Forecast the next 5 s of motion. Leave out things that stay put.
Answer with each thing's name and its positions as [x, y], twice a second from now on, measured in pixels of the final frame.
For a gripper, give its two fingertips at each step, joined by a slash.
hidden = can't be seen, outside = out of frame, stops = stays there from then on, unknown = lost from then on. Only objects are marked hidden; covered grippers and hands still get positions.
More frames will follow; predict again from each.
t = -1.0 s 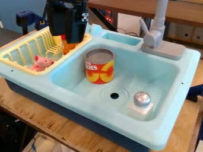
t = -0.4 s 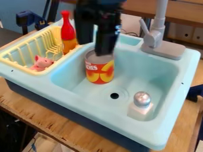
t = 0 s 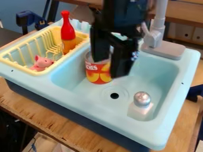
white salt shaker with silver cap: [141, 110] [141, 110] [141, 110] [132, 97] [117, 75] [102, 54] [78, 37] [40, 26] [15, 26] [23, 23] [41, 24]
black robot gripper: [101, 60]/[120, 76] [118, 69]/[138, 87] [129, 80]/[149, 100] [121, 73]/[140, 91] [106, 52]/[122, 67] [91, 32]/[104, 43] [66, 16]/[77, 24] [28, 7]/[38, 14] [4, 8]/[11, 15] [12, 7]/[20, 14] [32, 9]/[41, 15]

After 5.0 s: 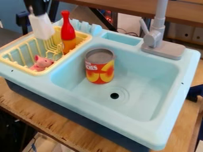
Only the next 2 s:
white salt shaker with silver cap: [41, 24] [52, 34] [52, 35] [52, 36] [53, 37]
black robot gripper: [32, 9]/[41, 15] [43, 18]/[52, 24] [38, 19]/[49, 25] [32, 19]/[46, 27] [29, 20]/[44, 29]

